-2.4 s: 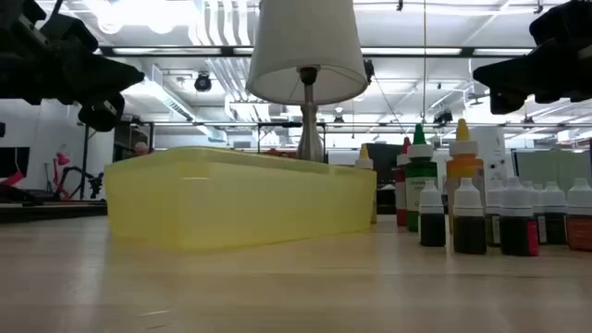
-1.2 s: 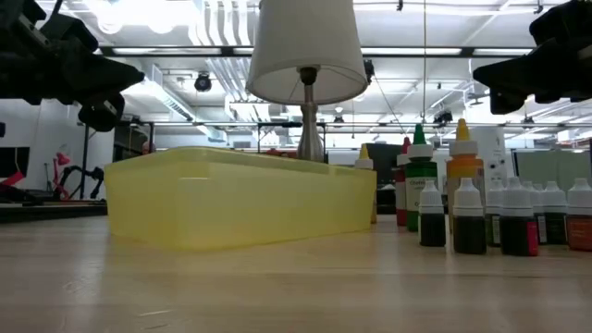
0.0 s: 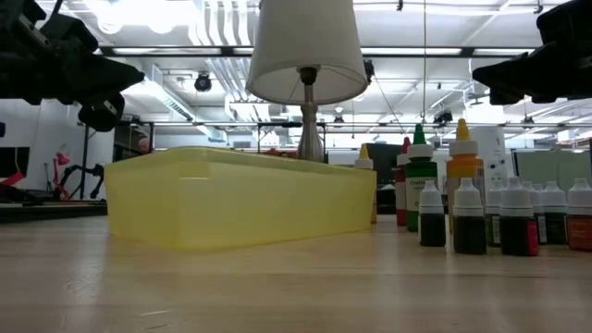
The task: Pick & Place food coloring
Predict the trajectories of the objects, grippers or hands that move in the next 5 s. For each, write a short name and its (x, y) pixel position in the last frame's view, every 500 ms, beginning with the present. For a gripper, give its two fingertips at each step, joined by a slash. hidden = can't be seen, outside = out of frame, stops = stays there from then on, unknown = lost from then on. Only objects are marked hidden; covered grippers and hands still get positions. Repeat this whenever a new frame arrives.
robot's left gripper: (134, 78)/(134, 78) (135, 77)/(135, 77) (133, 30)/(133, 30) outside outside outside outside (203, 17)/(203, 17) (212, 20)/(212, 20) (219, 20)/(219, 20) (219, 20)/(219, 20)
robot's right gripper: (473, 77)/(473, 77) (474, 38)/(474, 38) outside outside outside outside outside outside (410, 7)/(410, 7) (411, 15)/(411, 15) (425, 38)/(425, 44)

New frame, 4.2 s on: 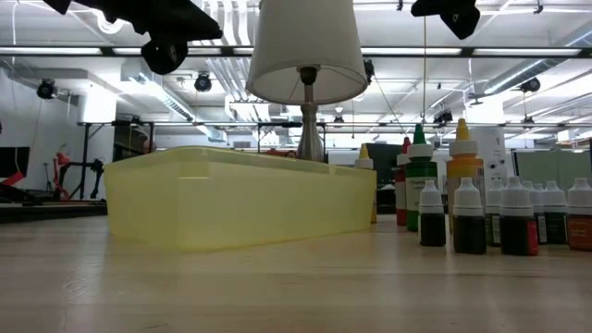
robot's right gripper: (411, 14)/(411, 14) (418, 29)/(418, 30) (422, 42)/(424, 52) (425, 77)/(427, 87) (421, 105)/(421, 112) (446, 132)/(444, 137) (448, 173)/(444, 176) (436, 188)/(437, 189) (432, 206)/(433, 206) (412, 210)/(413, 209) (401, 212)/(403, 211)

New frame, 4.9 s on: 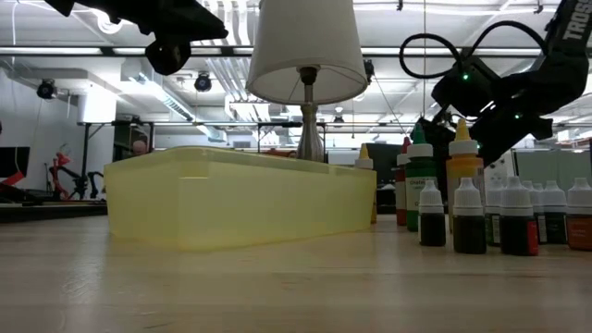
orange-red food coloring bottle: hidden hidden (406, 173) (403, 78) (388, 6) (354, 0) (323, 0) stops
robot's left gripper: (220, 25)/(220, 25) (220, 26)/(220, 26) (220, 26)/(220, 26) outside outside outside outside outside outside outside outside
robot's right gripper: (400, 213)/(402, 211) (403, 212)/(405, 211) (397, 193)/(399, 194) (391, 90)/(391, 96) (374, 8)/(373, 19) outside outside outside outside outside outside

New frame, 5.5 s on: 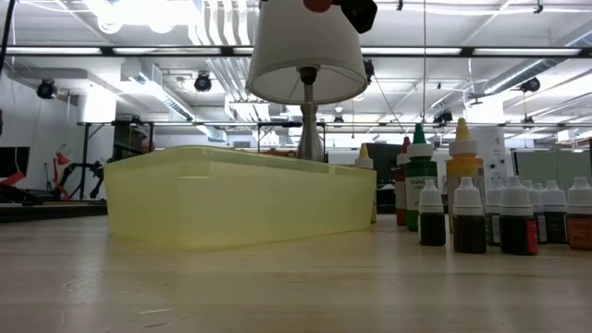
orange-red food coloring bottle: (318, 0) (304, 0) (266, 7) (227, 14) (189, 20) (182, 54) (176, 88) (169, 121) (170, 132) (176, 130) (186, 140)
robot's left gripper: outside outside outside outside (220, 2)/outside (206, 52)/(201, 42) (194, 89)/(190, 81) (190, 90)/(184, 84) (189, 96)/(185, 90) (193, 93)/(188, 86) (205, 109)/(203, 105)
robot's right gripper: outside outside outside outside outside outside/(344, 5) outside/(339, 16) outside/(339, 18) outside/(338, 21) outside/(338, 23) (333, 0)/(338, 24)

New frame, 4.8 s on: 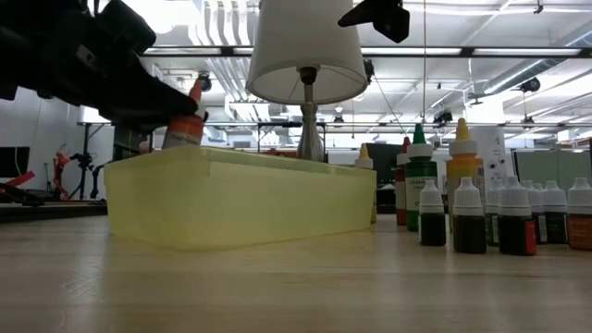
orange-red food coloring bottle: (184, 130) (190, 155) (189, 164) (189, 169) (188, 169) (188, 169) hidden hidden hidden (159, 171) (159, 171)
robot's left gripper: (202, 104)/(198, 98) (206, 125)/(204, 122) (205, 136)/(203, 133) (204, 140)/(201, 136) (203, 141)/(200, 137) (202, 143)/(199, 138) (201, 144)/(199, 140) (201, 145)/(197, 138) (206, 132)/(202, 124) (203, 107)/(198, 97) (206, 30)/(200, 11)

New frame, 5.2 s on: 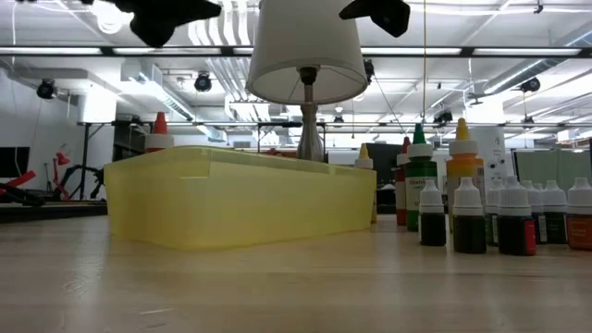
yellow food coloring bottle: (465, 181) (465, 181) (465, 181) (465, 181) (465, 181) (465, 181) (465, 181) (465, 181) (465, 181) (465, 181) (475, 172)
robot's left gripper: (212, 3)/outside outside outside outside outside stops
robot's right gripper: outside/(340, 16) outside/(357, 19) (396, 3)/(391, 27) (429, 9)/(424, 28) (455, 51)/(448, 66) (458, 84)/(443, 99) (467, 133)/(450, 144) (475, 148)/(458, 158) (468, 152)/(455, 160) (466, 155)/(460, 159) (470, 110)/(464, 118)

